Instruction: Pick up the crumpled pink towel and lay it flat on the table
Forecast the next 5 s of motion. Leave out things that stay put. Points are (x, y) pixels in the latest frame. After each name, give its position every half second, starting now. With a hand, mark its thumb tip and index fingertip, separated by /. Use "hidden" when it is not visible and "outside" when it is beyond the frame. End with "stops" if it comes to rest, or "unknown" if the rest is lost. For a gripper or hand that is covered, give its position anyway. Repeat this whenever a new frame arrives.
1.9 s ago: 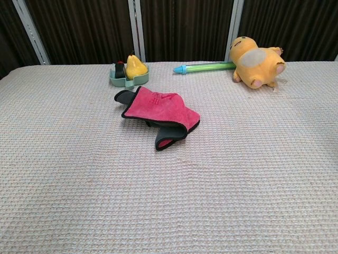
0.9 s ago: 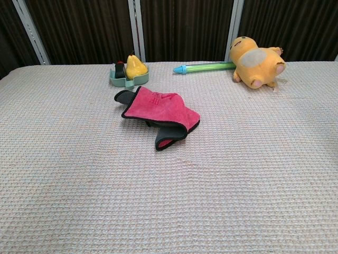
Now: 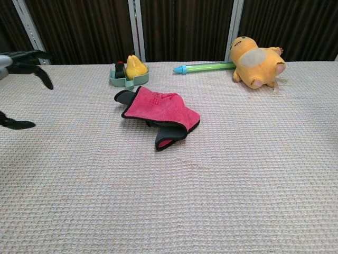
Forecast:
pink towel with dark backing: (160, 114) (160, 114) (160, 114) (160, 114) (160, 114) (160, 114) (161, 113) (159, 101) (160, 93) (173, 80) (202, 77)
left robot hand: (35, 125)/(52, 89) (98, 115)/(109, 92) (117, 122)/(125, 103) (131, 125)/(135, 111) (131, 121)/(130, 115) (127, 116)/(125, 112) (129, 98)/(127, 95) (150, 56)/(149, 52) (174, 34)/(174, 30) (200, 12)/(201, 9) outside

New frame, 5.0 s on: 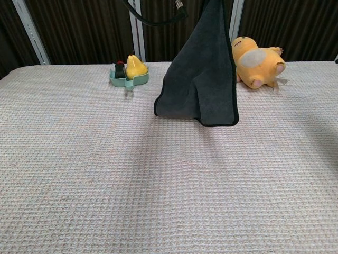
pink towel with dark backing: (202, 77) (199, 76) (196, 78) (196, 78) (194, 78) (192, 78) (191, 77) (184, 70) (181, 62) (187, 60) (185, 58)
left robot hand: outside outside outside outside outside (211, 4)/(213, 1) (207, 5)/(209, 1) (199, 3)/(202, 0) outside outside outside
right robot hand: outside (301, 88)/(294, 66) (270, 114)/(262, 90) (249, 115)/(250, 80) (221, 116)/(226, 83) (201, 117)/(209, 86) (199, 112)/(210, 83) (209, 104)/(219, 77) (215, 96)/(226, 70) (222, 85)/(232, 60) (226, 83)/(236, 59)

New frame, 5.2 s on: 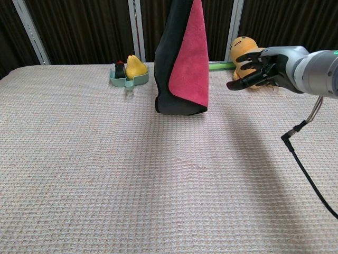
pink towel with dark backing: (183, 58) (193, 61) (205, 61) (206, 61) (211, 65) (219, 65) (227, 65) (222, 66) (226, 66) (222, 65) (222, 65)
right robot hand: (227, 85)/(236, 60) (220, 87)/(229, 62) (226, 86)/(234, 61) (228, 88)/(235, 62) (242, 88)/(247, 61) (236, 92)/(242, 64) (226, 89)/(239, 61) (207, 93)/(228, 65) (215, 84)/(240, 59) (220, 87)/(240, 63) (223, 93)/(240, 75)

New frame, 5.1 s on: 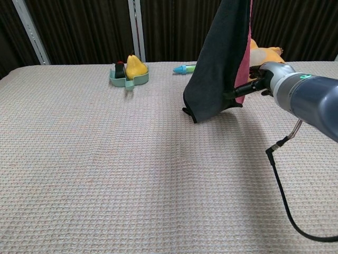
pink towel with dark backing: (222, 65) (226, 64) (224, 62) (224, 62) (226, 60) (230, 58) (228, 53) (220, 51) (216, 55) (219, 59) (225, 69)
left robot hand: outside outside outside outside outside outside outside outside (152, 11)/(153, 6) (162, 18)/(162, 13) (160, 37)/(160, 33)
right robot hand: (223, 95)/(240, 77) (236, 87)/(248, 77) (249, 86)/(257, 77) (258, 80)/(265, 72) (269, 71)/(276, 62) (277, 55)/(285, 47) (277, 25)/(285, 17) (270, 14)/(278, 6) (263, 15)/(270, 6) (263, 16)/(270, 8) (275, 39)/(281, 28)

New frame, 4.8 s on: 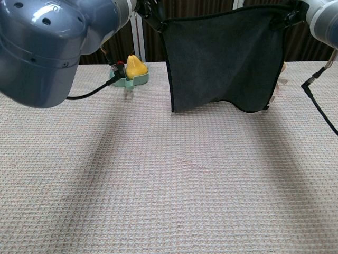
pink towel with dark backing: (223, 62) (226, 78) (224, 93) (220, 108) (217, 124) (213, 135) (209, 145) (205, 157) (204, 160) (208, 167) (208, 167)
left robot hand: (163, 28)/(163, 23) (152, 53)/(152, 48) (141, 80)/(142, 75) (134, 105)/(135, 100) (127, 130)/(127, 124) (123, 149)/(122, 143) (118, 162)/(118, 156) (113, 184)/(119, 162) (104, 182)/(124, 128) (93, 164)/(113, 115) (89, 117)/(117, 107)
right robot hand: (270, 25)/(277, 15) (282, 56)/(285, 43) (289, 82)/(286, 66) (288, 107)/(279, 88) (282, 131)/(270, 111) (280, 148)/(263, 126) (280, 160)/(262, 137) (276, 179)/(259, 133) (280, 166)/(270, 120) (302, 141)/(293, 95) (304, 133)/(296, 87)

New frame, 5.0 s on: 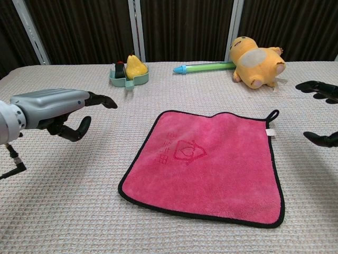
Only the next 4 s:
left robot hand: (89, 117)/(117, 107) (128, 112)/(147, 106) (156, 119)/(172, 114) (157, 128)/(173, 124) (146, 125)/(162, 121) (149, 134)/(167, 106) outside outside outside
right robot hand: (304, 133)/(296, 87) (302, 120)/(296, 77) (303, 115)/(299, 73) (304, 115)/(299, 73) (301, 117)/(296, 74) (304, 118)/(299, 75) outside outside outside

